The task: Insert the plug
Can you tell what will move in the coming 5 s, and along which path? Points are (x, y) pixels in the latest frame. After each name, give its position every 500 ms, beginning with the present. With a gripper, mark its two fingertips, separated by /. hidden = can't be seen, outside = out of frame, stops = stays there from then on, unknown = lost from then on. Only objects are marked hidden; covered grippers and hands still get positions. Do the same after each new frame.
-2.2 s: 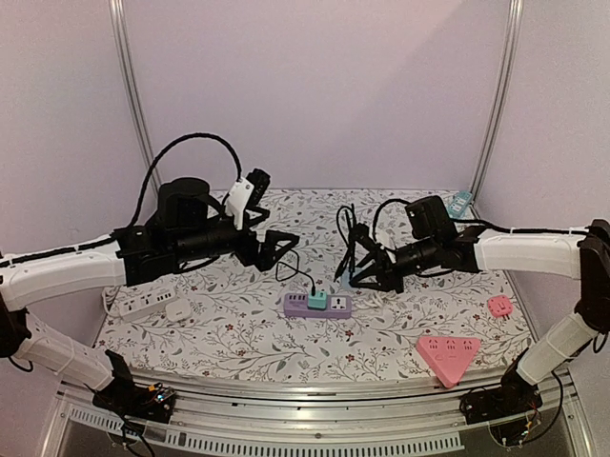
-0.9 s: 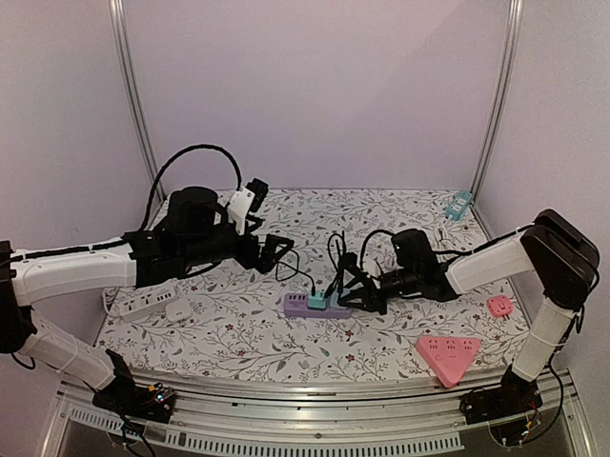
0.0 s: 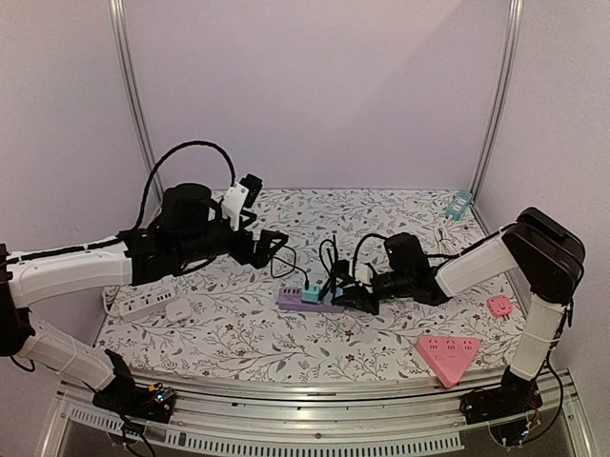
robot's left gripper: (255, 218)/(286, 238) (251, 216)/(282, 236) (245, 214)/(276, 234) (256, 226)/(282, 244) (285, 256)/(301, 272) (275, 251)/(293, 267) (265, 242)/(284, 259) (249, 232)/(270, 250) (246, 234)/(267, 252) (267, 250)/(284, 264) (254, 263)/(271, 275)
robot's right gripper: (335, 303)/(336, 294) (340, 308)/(343, 293) (337, 295)/(341, 272) (333, 297)/(334, 287) (329, 297)/(330, 289) (327, 294)/(329, 287) (330, 306)/(337, 278) (325, 313)/(330, 286) (327, 317)/(333, 288) (327, 300)/(333, 274) (325, 300)/(327, 289)

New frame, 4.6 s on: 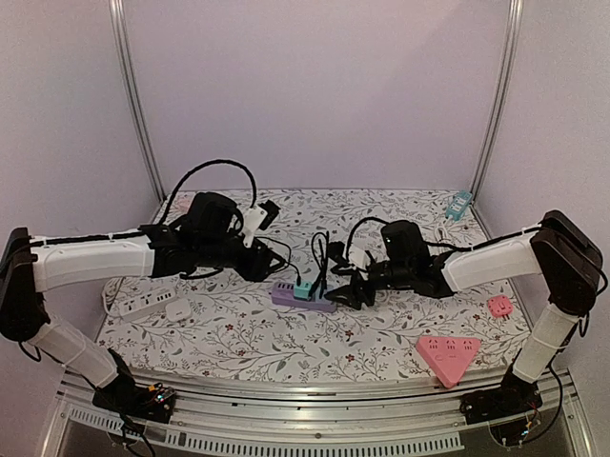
purple power strip: (304, 297) (302, 297) (328, 265) (351, 237) hidden (390, 229) stops
light blue charger with bundled black cable: (324, 294) (322, 294) (341, 264) (358, 237) hidden hidden hidden (391, 228) stops
teal charger with black cable: (303, 290) (301, 290) (328, 260) (352, 233) hidden hidden hidden (388, 221) stops
teal power strip: (458, 205) (458, 205) (458, 205) (458, 205) (458, 205) (458, 205) hidden hidden (457, 245) stops
robot's left gripper: (267, 250)/(284, 263) (252, 268)/(269, 280) (246, 268)/(264, 281) (231, 251)/(253, 264) (222, 243)/(244, 256) (219, 242)/(243, 255) (206, 236)/(241, 255) (190, 232)/(227, 250) stops
robot's right gripper: (326, 297)/(332, 273) (324, 298)/(326, 290) (323, 293)/(327, 285) (368, 246)/(375, 242) (387, 227)/(395, 225) (388, 230)/(416, 223) (444, 198)/(472, 202) (441, 242)/(447, 243) (453, 291)/(476, 292) (451, 229)/(483, 233) (450, 249)/(464, 252)

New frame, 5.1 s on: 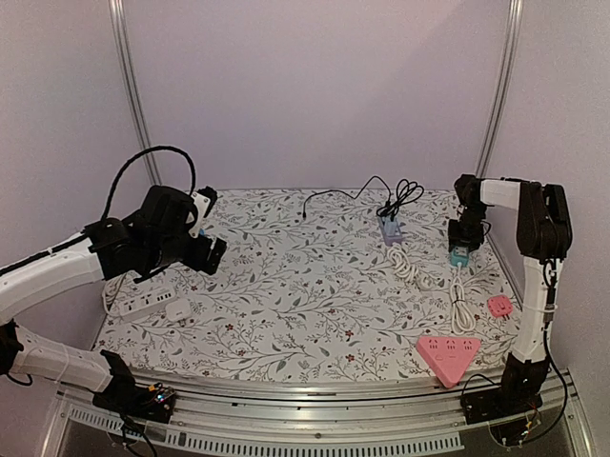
teal power strip: (459, 246) (447, 141) (365, 143) (305, 236) (292, 271) (287, 318) (285, 339) stops
robot's left gripper: (187, 231)/(224, 249) (180, 226)/(218, 244) (145, 221)/(185, 227) (128, 233)/(167, 231) (129, 236)/(167, 234) (132, 237)/(169, 235) (137, 239)/(173, 237) (152, 239)/(188, 239) (176, 178)/(209, 175) (171, 184)/(198, 177) (180, 203)/(205, 198)
robot's right gripper: (454, 248)/(467, 250) (478, 106)/(497, 107) (322, 211)/(330, 191) (330, 218)/(335, 197) (313, 236)/(317, 216) (295, 346)/(294, 328) (293, 349)/(292, 310) (327, 232)/(354, 217) (380, 226)/(412, 224) (389, 235)/(422, 230) (391, 245)/(424, 237)

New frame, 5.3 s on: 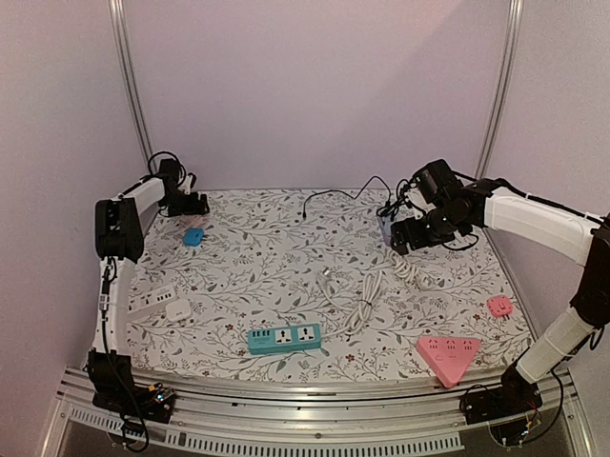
pink cube plug adapter: (193, 208) hidden (287, 143) (299, 152) (311, 160) (313, 161) (319, 166) (320, 188) (321, 211) (321, 234) (321, 256)
robot's left gripper: (185, 213)/(208, 211) (193, 213)/(208, 214) (244, 154)/(262, 157) (300, 158)/(316, 163) (313, 163)/(329, 167) (312, 165)/(329, 168) (282, 145)/(311, 158) (265, 143)/(292, 193) (303, 176)/(324, 230) (289, 198)/(290, 263) (317, 225)/(300, 287)
robot's right gripper: (392, 246)/(425, 237) (392, 246)/(425, 237) (368, 224)/(398, 203) (309, 197)/(343, 152) (306, 184)/(327, 153) (307, 184)/(328, 154) (314, 188)/(335, 165) (332, 199)/(348, 191) (325, 213)/(340, 215) (329, 226)/(338, 225) (334, 257)/(339, 254)

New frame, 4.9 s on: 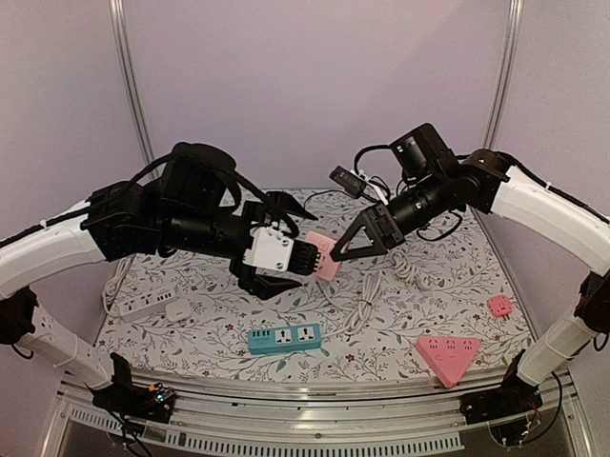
pink cube plug adapter: (321, 255) (322, 257) (323, 259) (290, 241) (288, 267) (293, 285) (296, 293) (298, 301) (300, 309) (302, 318) (302, 322)
robot's left gripper: (315, 221)/(300, 284) (328, 229)/(308, 288) (327, 243)/(316, 277) (284, 216)/(292, 244) (283, 258)/(290, 276) (293, 280)/(295, 300) (295, 283)/(296, 306) (285, 285)/(291, 319) (284, 295)/(293, 321) (286, 298)/(295, 321) (290, 300)/(298, 321)
robot's right gripper: (334, 256)/(339, 253) (334, 259)/(337, 255) (334, 261)/(337, 258) (341, 250)/(349, 228) (322, 272)/(324, 237) (311, 308)/(307, 267) (303, 301)/(301, 281) (307, 317)/(306, 295) (307, 324)/(306, 302) (310, 331)/(309, 310) (308, 332)/(307, 310)

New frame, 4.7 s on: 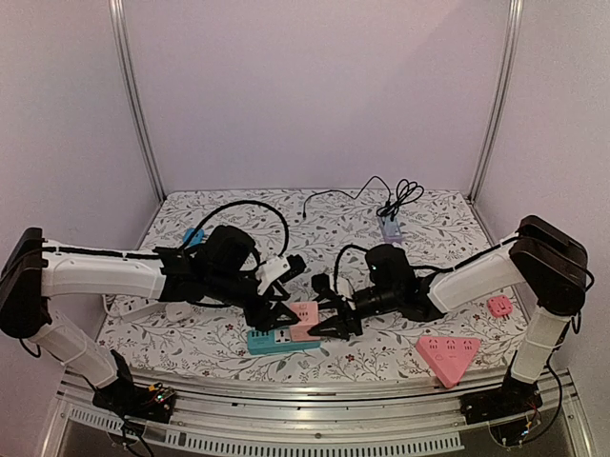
robot's left gripper: (289, 300)/(298, 322) (287, 299)/(295, 320) (283, 295)/(292, 317) (284, 300)/(293, 321) (285, 305)/(292, 324) (295, 305)/(300, 316) (292, 304)/(298, 315) (290, 297)/(298, 314) (243, 238)/(265, 262) (191, 227)/(229, 241) (203, 242)/(239, 256)
robot's right gripper: (309, 332)/(309, 310) (307, 334)/(305, 312) (306, 335)/(304, 313) (308, 332)/(306, 309) (308, 334)/(306, 312) (309, 333)/(307, 312) (309, 333)/(307, 312) (314, 340)/(315, 306) (312, 295)/(321, 258) (416, 223)/(454, 212) (497, 270)/(528, 287)

